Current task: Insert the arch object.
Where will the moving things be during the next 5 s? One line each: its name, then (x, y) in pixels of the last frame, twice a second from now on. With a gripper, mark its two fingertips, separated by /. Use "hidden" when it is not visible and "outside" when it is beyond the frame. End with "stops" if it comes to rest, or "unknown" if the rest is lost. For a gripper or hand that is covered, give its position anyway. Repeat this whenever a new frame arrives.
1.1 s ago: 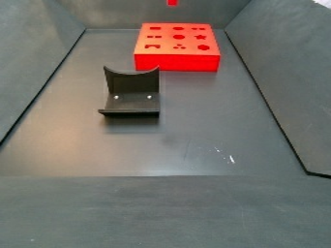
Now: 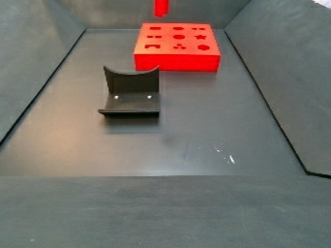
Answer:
red arch peg: (161, 5) (159, 8) (156, 12) (154, 14) (152, 15) (151, 17) (151, 20) (153, 23) (155, 25) (154, 28) (150, 34)
robot gripper: outside outside outside outside outside outside outside (153, 3)/(153, 0) (154, 6)/(154, 3) (153, 14)/(153, 10) (149, 23)/(149, 19)

